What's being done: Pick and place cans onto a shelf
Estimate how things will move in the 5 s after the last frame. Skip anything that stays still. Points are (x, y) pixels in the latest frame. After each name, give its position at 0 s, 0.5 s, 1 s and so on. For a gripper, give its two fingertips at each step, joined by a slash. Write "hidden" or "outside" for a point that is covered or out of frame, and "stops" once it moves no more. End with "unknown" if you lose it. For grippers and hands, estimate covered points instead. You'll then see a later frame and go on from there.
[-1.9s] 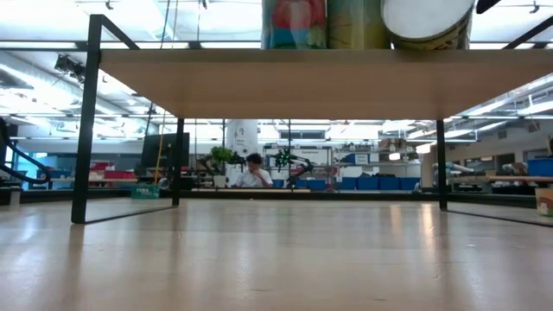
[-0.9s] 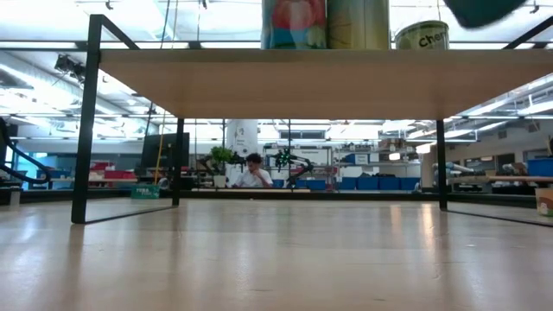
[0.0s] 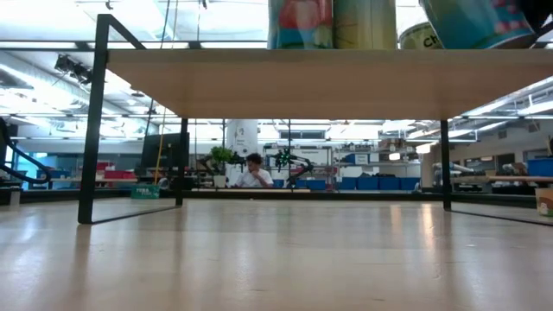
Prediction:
right gripper: (529, 26)/(445, 4) outside outside outside outside outside outside outside outside (409, 12)/(400, 10) (405, 9)/(397, 8)

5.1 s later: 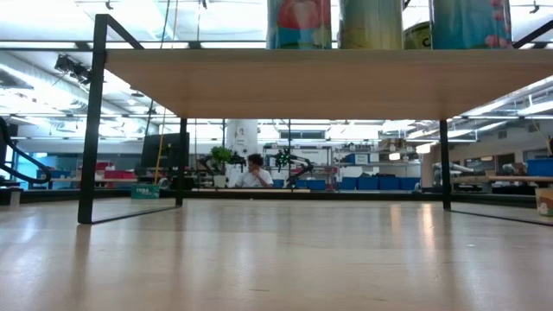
tall yellow can: (371, 18) (375, 18) (380, 18) stops

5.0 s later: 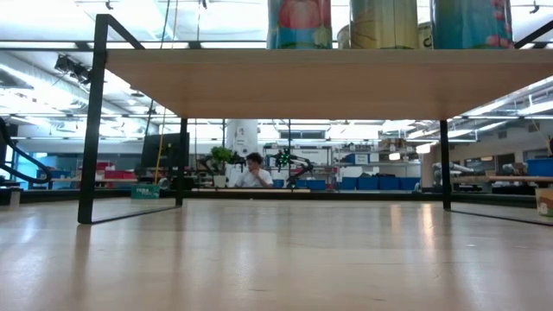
blue cherry can: (472, 17) (469, 18) (463, 20) (461, 21) (461, 21) (454, 22) stops
tall yellow can: (384, 18) (382, 19) (378, 20) (377, 21) (377, 21) (371, 22) stops
short orange can: (547, 201) (546, 201) (545, 201) (551, 186) (548, 188) (545, 190) (545, 190) hidden hidden hidden hidden
wooden shelf with black frame: (327, 95) (325, 95) (321, 96) (320, 97) (320, 97) (315, 97) stops

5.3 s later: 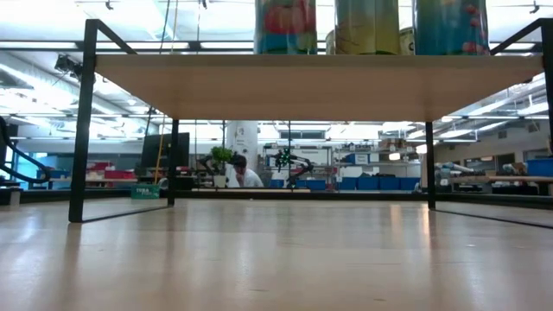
short orange can: hidden hidden hidden hidden hidden hidden (199, 1) (203, 2) (205, 15) (207, 32) (206, 43)
left gripper: outside outside outside outside outside outside outside (223, 1)/(203, 4) (223, 12)/(203, 18) (224, 25)/(203, 36) (225, 25)/(211, 43)

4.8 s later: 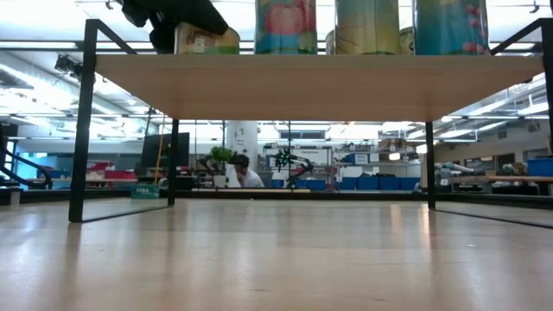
short orange can: (207, 41) (203, 46) (203, 46) (205, 52) (213, 62) (214, 68) hidden hidden hidden hidden hidden
left gripper: (225, 33)/(203, 47) (225, 12)/(224, 38) outside (214, 54)/(207, 54) (221, 61)/(214, 61) (229, 60)/(224, 60) (231, 64)/(225, 64) (233, 64)/(228, 64) (193, 38)/(187, 38) (155, 64)/(161, 63) (125, 125)/(148, 124)

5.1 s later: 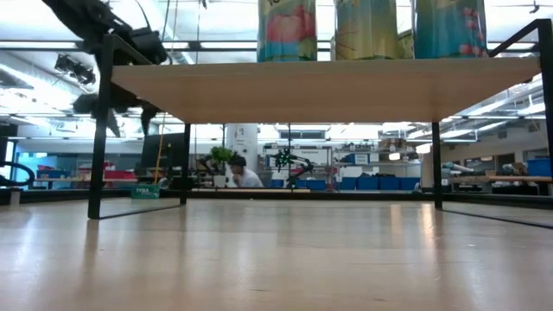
green tuna can: (145, 192) (145, 192) (145, 192) (145, 192) (145, 192) (140, 188) (126, 190) (117, 191) (111, 191) (111, 191) hidden
left gripper: (118, 137)/(145, 136) (114, 178)/(145, 175) (130, 176)/(164, 178) (130, 180)/(167, 182) (139, 183)/(171, 185) (145, 183)/(172, 188) (137, 182)/(160, 188) (121, 180)/(138, 186) (121, 184)/(137, 189) (118, 182)/(131, 188) (124, 170)/(139, 177)

